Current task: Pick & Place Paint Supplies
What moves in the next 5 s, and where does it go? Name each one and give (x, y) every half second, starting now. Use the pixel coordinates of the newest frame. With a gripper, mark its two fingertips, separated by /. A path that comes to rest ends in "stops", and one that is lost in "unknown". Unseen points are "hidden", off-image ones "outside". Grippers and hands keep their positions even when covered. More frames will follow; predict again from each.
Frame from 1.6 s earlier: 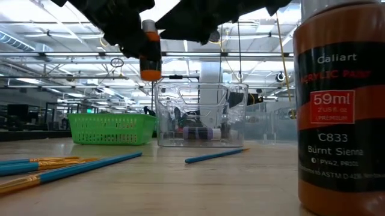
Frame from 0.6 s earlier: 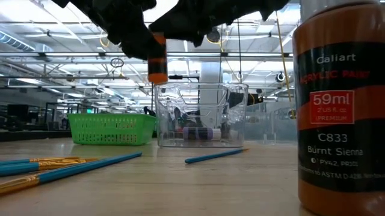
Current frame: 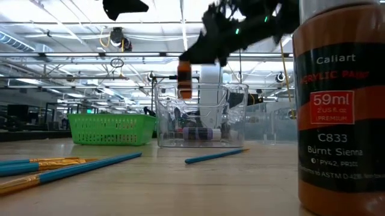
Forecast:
orange paint bottle: (185, 76) (181, 101) (179, 121) stops
burnt sienna paint bottle: (344, 102) (344, 102) (344, 102) (344, 102) (344, 102) (344, 102) (338, 101) (276, 58) (229, 29) (216, 30) (202, 31)
robot's left gripper: (150, 9)/outside (153, 23)/(152, 10) (153, 22)/(153, 9) (152, 24)/(152, 9) (151, 25)/(151, 8) (155, 37)/(158, 19) (188, 27)/(190, 1) (189, 18)/outside outside (205, 18)/outside (204, 25)/(208, 1)
robot's right gripper: (180, 58)/(183, 61) (171, 94)/(175, 95) (173, 103)/(178, 105) (174, 88)/(183, 91) outside/(197, 7) outside/(290, 10) outside/(289, 129) (309, 140)/(272, 135) (202, 25)/(201, 31) (198, 57)/(198, 61) (194, 45)/(195, 49)

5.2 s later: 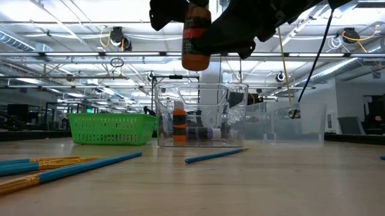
orange paint bottle: (179, 122) (179, 122) (179, 122) (179, 122) (178, 122) (176, 122) (175, 123) (182, 128) (190, 134) stops
burnt sienna paint bottle: (197, 31) (199, 59) (201, 87) (203, 115) (201, 117) (200, 119) stops
robot's left gripper: (205, 23)/(208, 5) outside (201, 45)/(203, 41) (205, 95)/(209, 94) (203, 103)/(207, 102) (201, 106)/(206, 104) (201, 110)/(207, 109) (198, 108)/(209, 105) (171, 44)/(177, 32) outside outside
robot's right gripper: (195, 46)/(195, 50) (219, 40)/(217, 53) (230, 15)/(228, 31) (230, 16)/(228, 31) (231, 17)/(228, 32) (231, 17)/(228, 32) (230, 15)/(227, 31) stops

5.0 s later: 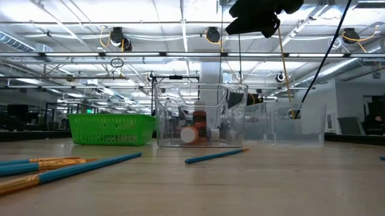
yellow paint bottle: hidden hidden hidden hidden (165, 47) (174, 97) (177, 117) (177, 121) stops
robot's left gripper: outside outside outside outside (163, 38)/(163, 33) (176, 86)/(177, 85) (179, 104)/(179, 104) (177, 105)/(181, 103) (168, 52)/(170, 42) (135, 29)/(130, 12) (102, 35)/(92, 18)
robot's right gripper: (229, 14)/(227, 30) (229, 14)/(227, 30) (229, 13)/(227, 30) (229, 14)/(227, 30) (229, 14)/(227, 30) (230, 14)/(227, 30) (230, 15)/(228, 31) (230, 15)/(228, 31) (230, 15)/(228, 31) outside/(244, 3) outside

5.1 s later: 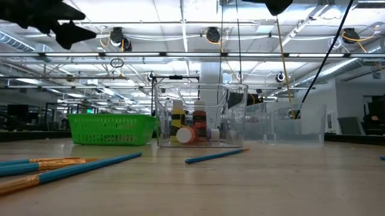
thin blue paintbrush: (217, 155) (217, 155) (217, 155) (218, 156) (238, 158) (310, 167) (363, 163) (373, 161) (375, 160) (347, 160) (325, 156)
robot's left gripper: (98, 36)/(87, 18) (94, 49)/(81, 32) stops
robot's right gripper: outside outside/(240, 17) (227, 126)/(213, 122) (221, 162)/(211, 153) (248, 180)/(233, 172) (298, 138)/(265, 146) (341, 140)/(307, 135) outside/(354, 169) outside/(347, 169) (372, 174)/(363, 172) (362, 164)/(362, 164)

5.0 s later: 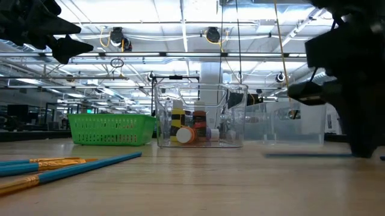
thin blue paintbrush: (325, 155) (276, 78) (277, 79) (292, 114) (284, 138) (283, 142) stops
blue paintbrush with gold ferrule: (383, 158) (383, 158) (383, 158) (383, 158) (383, 158) (383, 158) (383, 158) (383, 158) (376, 159) (337, 164) (254, 170)
robot's right gripper: (359, 160)/(359, 160) (283, 44)/(283, 44) (283, 83)/(283, 83) (295, 118)/(295, 118) (271, 101)/(275, 105) outside outside outside outside outside (315, 125)/(308, 125)

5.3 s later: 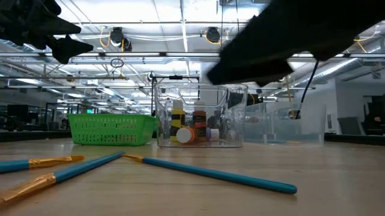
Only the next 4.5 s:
blue paintbrush with gold ferrule: (211, 173) (211, 173) (221, 168) (209, 165) (230, 96) (260, 11) (270, 59) (280, 107) (283, 127) (285, 139)
robot's right gripper: (218, 63)/(208, 82) (154, 168)/(158, 154) outside/(248, 207) outside (257, 100)/(257, 100) (259, 13)/(259, 13) (276, 99)/(276, 99) (276, 115)/(278, 116) (245, 52)/(247, 63) outside

